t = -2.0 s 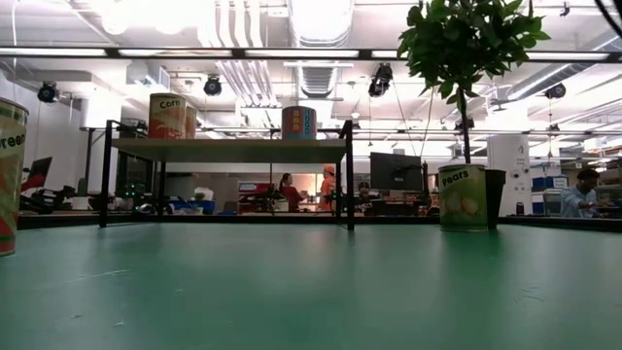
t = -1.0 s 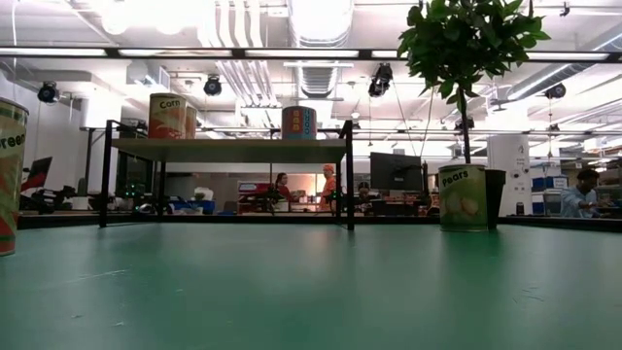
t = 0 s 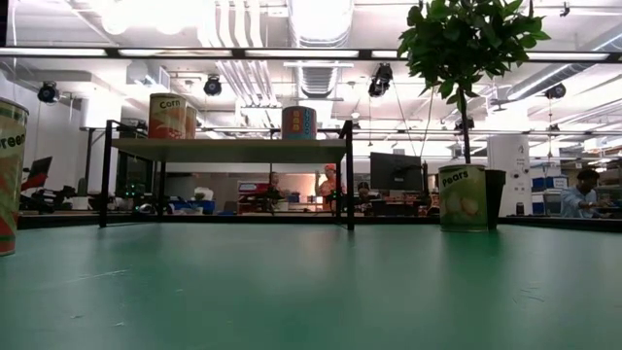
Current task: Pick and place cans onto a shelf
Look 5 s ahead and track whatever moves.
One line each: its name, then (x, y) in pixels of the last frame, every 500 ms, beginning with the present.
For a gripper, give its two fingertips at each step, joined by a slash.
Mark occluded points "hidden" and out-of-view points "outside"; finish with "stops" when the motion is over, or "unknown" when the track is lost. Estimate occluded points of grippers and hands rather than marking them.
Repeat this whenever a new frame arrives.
green beans can: (6, 177) (6, 177) (11, 142) (16, 107) (190, 43) (203, 70) (184, 84) (176, 108) (185, 109) (193, 110) (197, 112)
robot's left gripper: outside outside outside outside/(32, 46) (176, 25)/(204, 7) (200, 49)/(208, 45) (180, 68)/(189, 61) (179, 92)/(187, 89) (189, 86)/(199, 82) (192, 95)/(203, 93) (195, 96)/(206, 94)

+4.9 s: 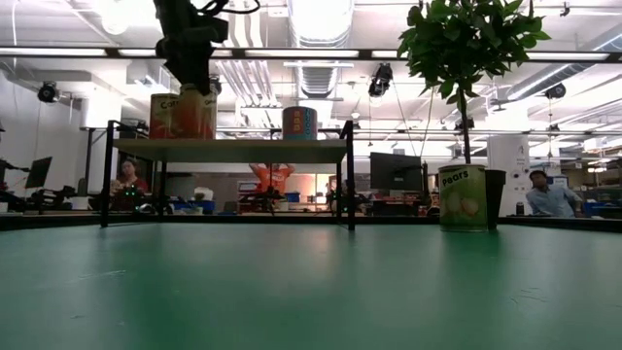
green beans can: (197, 112) (197, 112) (197, 112) (197, 112) (197, 112) (197, 112) (195, 111) (190, 110) (188, 110) (185, 109) (182, 108)
robot's left gripper: (195, 96)/(206, 94) (202, 72)/(217, 65) (213, 23)/(224, 17) (184, 63)/(185, 62) (170, 72)/(170, 72) (168, 78)/(168, 78) (171, 73)/(171, 73) (171, 79)/(171, 79) (178, 88)/(178, 88) (172, 82)/(172, 82) (170, 89)/(170, 89)
robot's right gripper: outside outside (343, 40)/(343, 40) (285, 48)/(285, 48) (259, 60)/(259, 60) (234, 90)/(234, 90) (212, 104)/(212, 104) (210, 100)/(210, 100) (209, 101)/(209, 101) (204, 104)/(204, 104) (206, 107)/(206, 107)

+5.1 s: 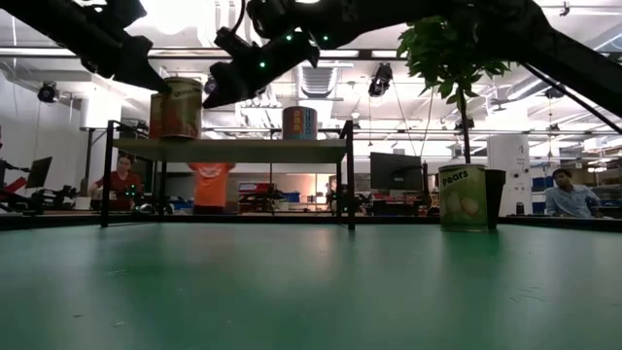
robot's left gripper: (170, 90)/(170, 90) (168, 90)/(168, 90) (167, 89)/(167, 89) (169, 87)/(169, 87) (167, 87)/(167, 87) (159, 90)/(159, 90) (156, 88)/(156, 88) (159, 88)/(159, 88) (159, 87)/(159, 87) (167, 82)/(167, 82) (164, 88)/(164, 88)
robot's right gripper: (203, 105)/(203, 105) (201, 105)/(201, 105) (209, 107)/(209, 107) (201, 102)/(201, 102) (196, 104)/(196, 104) (210, 108)/(210, 108) (195, 102)/(195, 102) (200, 98)/(200, 98) (208, 96)/(208, 96) (228, 103)/(228, 103) (219, 110)/(219, 110)

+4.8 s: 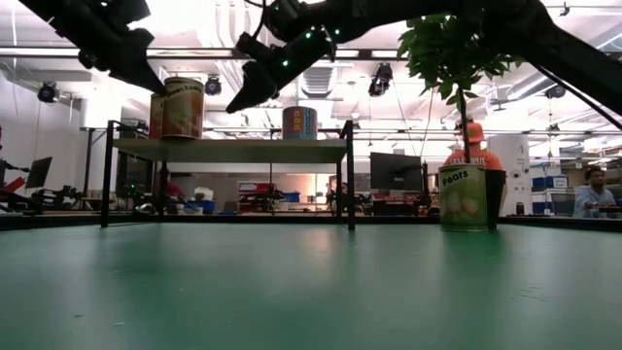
green beans can: (183, 108) (183, 108) (183, 109) (184, 109) (174, 108) (171, 108) (171, 108) (171, 108) (171, 108) (161, 108) (156, 108)
robot's left gripper: (166, 92)/(166, 92) (165, 90)/(165, 90) (166, 89)/(166, 89) (171, 51)/(171, 51) (159, 40)/(159, 40) (179, 33)/(179, 33) (174, 35)/(174, 35) (176, 70)/(176, 70) (176, 87)/(176, 87) (167, 85)/(167, 85) (159, 86)/(159, 86)
robot's right gripper: (224, 111)/(224, 111) (215, 108)/(215, 108) (216, 111)/(216, 111) (210, 117)/(210, 117) (193, 99)/(193, 99) (228, 94)/(228, 94) (267, 49)/(267, 49) (294, 35)/(294, 35) (293, 46)/(293, 46) stops

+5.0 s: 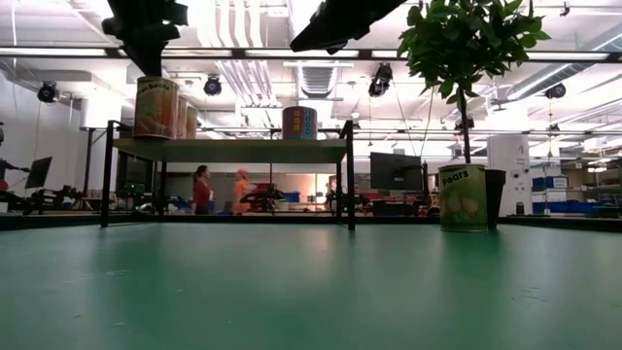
robot's left gripper: (159, 86)/(159, 86) (158, 83)/(158, 83) (153, 80)/(153, 80) (151, 87)/(151, 87) (149, 85)/(149, 85) (148, 84)/(148, 84) (152, 70)/(152, 70) (148, 76)/(148, 76) (148, 88)/(148, 88) (191, 38)/(191, 38) (205, 51)/(205, 51)
robot's right gripper: (292, 45)/(292, 45) (292, 45)/(292, 45) (292, 46)/(292, 46) (295, 53)/(295, 53) (295, 53)/(295, 53) (295, 53)/(295, 53) (296, 53)/(296, 53) (300, 57)/(300, 57) (300, 57)/(300, 57) (306, 65)/(306, 65) (320, 65)/(320, 65)

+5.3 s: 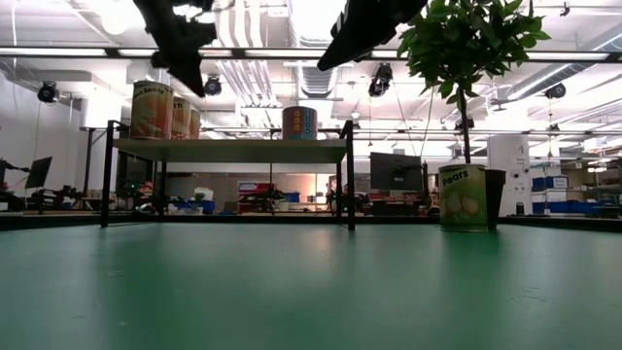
pears can: (463, 198) (463, 198) (463, 198) (463, 198) (463, 198) (463, 198) (463, 198) (462, 198) (459, 194) (436, 163) (372, 87)
robot's left gripper: (204, 96)/(204, 96) (196, 106)/(196, 106) (198, 93)/(198, 93) outside outside outside outside outside stops
robot's right gripper: (320, 65)/(320, 65) (320, 65)/(320, 65) (320, 65)/(320, 65) (369, 95)/(369, 95) (441, 123)/(441, 123) (454, 147)/(455, 147) (447, 161)/(468, 159) (451, 184)/(479, 178) (449, 187)/(470, 184) (436, 143)/(453, 152) (370, 56)/(379, 80)

